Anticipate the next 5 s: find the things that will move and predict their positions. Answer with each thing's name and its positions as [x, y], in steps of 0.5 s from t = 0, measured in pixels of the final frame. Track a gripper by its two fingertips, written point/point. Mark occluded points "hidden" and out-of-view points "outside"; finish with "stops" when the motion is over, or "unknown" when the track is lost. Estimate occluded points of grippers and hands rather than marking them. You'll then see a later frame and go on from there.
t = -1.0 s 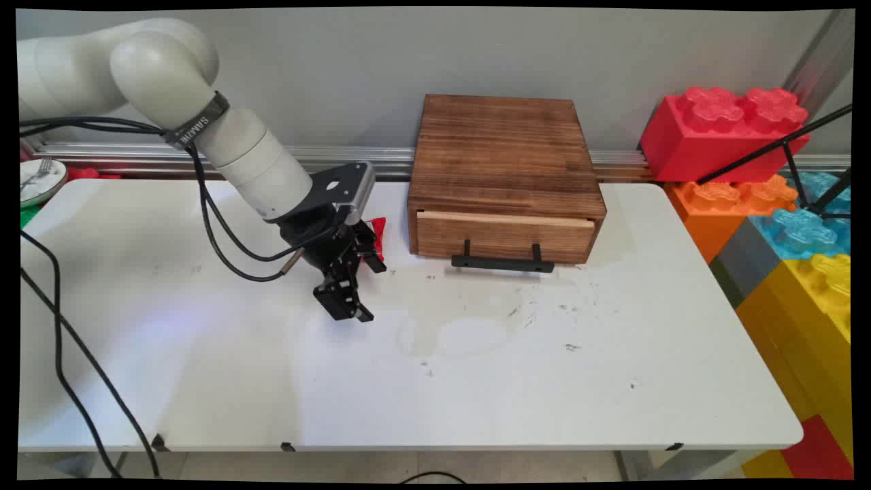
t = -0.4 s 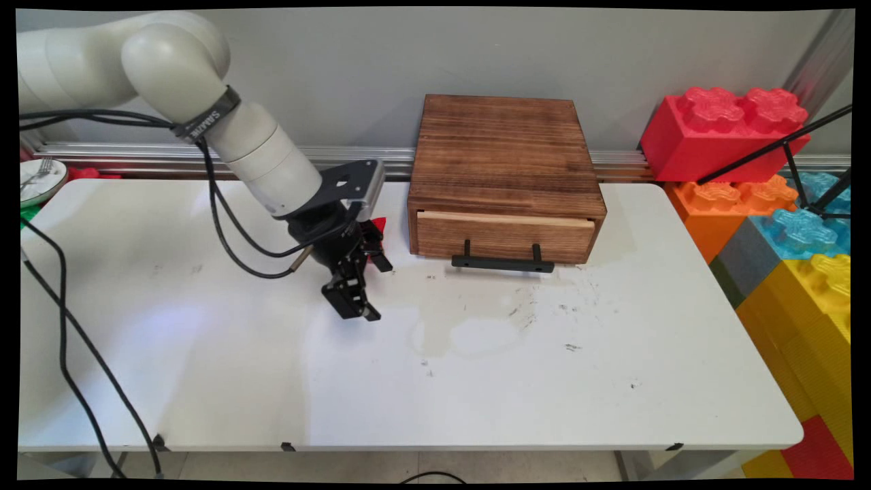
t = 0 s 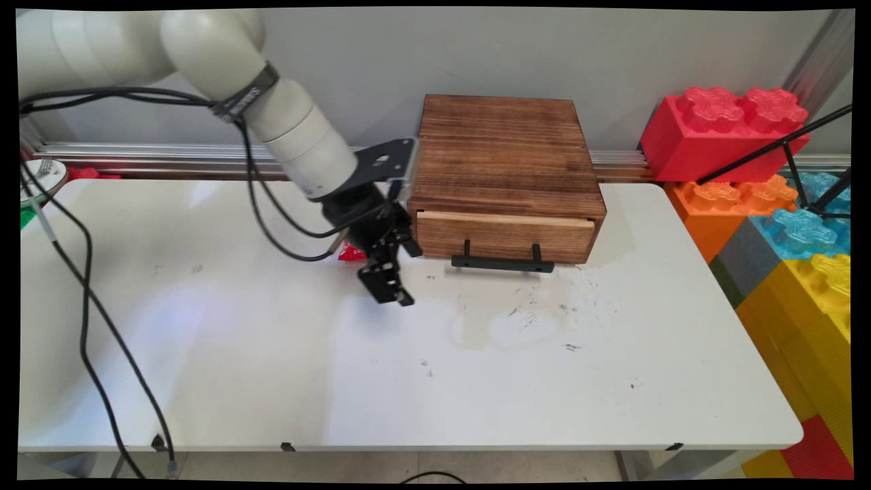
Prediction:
wooden drawer with black handle: [502, 192] [502, 192] [502, 192] [502, 192] [503, 196] [503, 200] [504, 206] [505, 217] [505, 226] [506, 234] [506, 242]
blue cardboard box: hidden hidden hidden hidden hidden hidden hidden [499, 223] [501, 232] [501, 238] [501, 245]
black robot gripper: [408, 301]/[416, 252] [456, 289]/[461, 243] [487, 290]/[490, 243] [497, 298]/[498, 250] [499, 308]/[500, 259] [500, 319]/[500, 268] [502, 330]/[501, 278] [509, 346]/[506, 292] [514, 358]/[510, 302] [512, 367]/[508, 311] [509, 380]/[506, 321]

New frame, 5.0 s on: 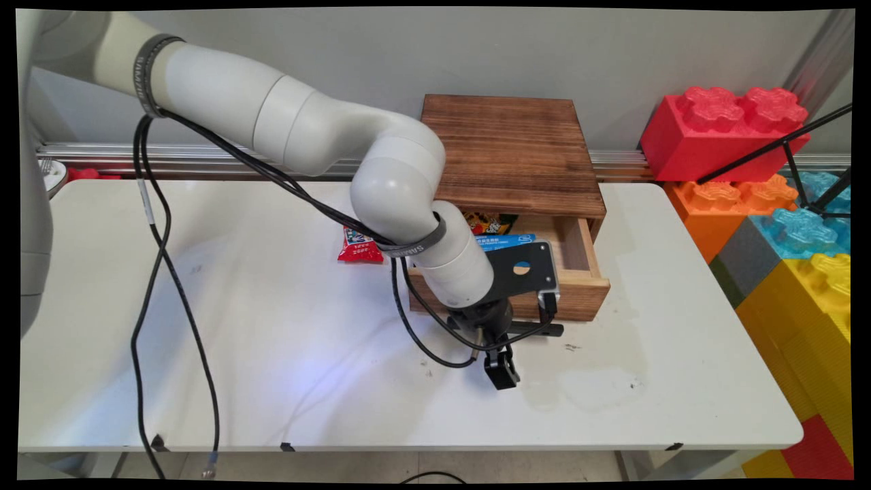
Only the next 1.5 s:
wooden drawer with black handle: [506, 242] [508, 254] [508, 264] [509, 272]
blue cardboard box: [501, 245] [502, 255] [504, 264] [504, 272]
orange and green snack packet: [483, 218] [485, 227] [485, 235] [485, 241]
black robot gripper: [509, 380]/[506, 321] [509, 393]/[505, 334] [508, 407]/[504, 347] [496, 421]/[496, 358]

